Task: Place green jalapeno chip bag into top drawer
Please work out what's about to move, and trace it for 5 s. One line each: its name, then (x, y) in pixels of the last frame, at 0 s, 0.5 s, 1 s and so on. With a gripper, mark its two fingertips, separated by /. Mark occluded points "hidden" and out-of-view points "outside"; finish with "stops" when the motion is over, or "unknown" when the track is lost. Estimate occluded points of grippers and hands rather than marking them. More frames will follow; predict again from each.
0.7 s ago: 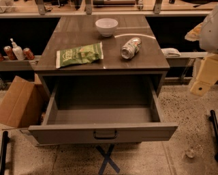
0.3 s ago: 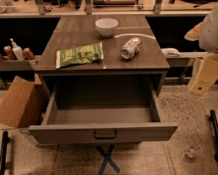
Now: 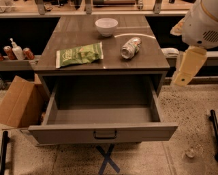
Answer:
robot gripper with yellow fingers: (176, 87)/(171, 32) (151, 78)/(147, 30) (136, 74)/(133, 31) (126, 74)/(123, 34) (115, 72)/(112, 36) (106, 68)/(104, 36) (96, 67)/(96, 37) (89, 67)/(89, 38) (86, 68)/(86, 41) (85, 68)/(85, 45) (86, 57)/(85, 43)

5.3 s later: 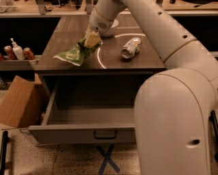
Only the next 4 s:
green jalapeno chip bag: (80, 51) (76, 51) (76, 68) (79, 83) (88, 91) (96, 98) (107, 101) (115, 105) (118, 116)
robot gripper with yellow fingers: (87, 47)/(85, 39) (84, 46)/(82, 37) (84, 61)/(82, 52) (87, 76)/(85, 67) (96, 84)/(95, 75) (104, 93)/(104, 84) (114, 97)/(114, 89) (122, 101)/(123, 91) (123, 109)/(127, 88)

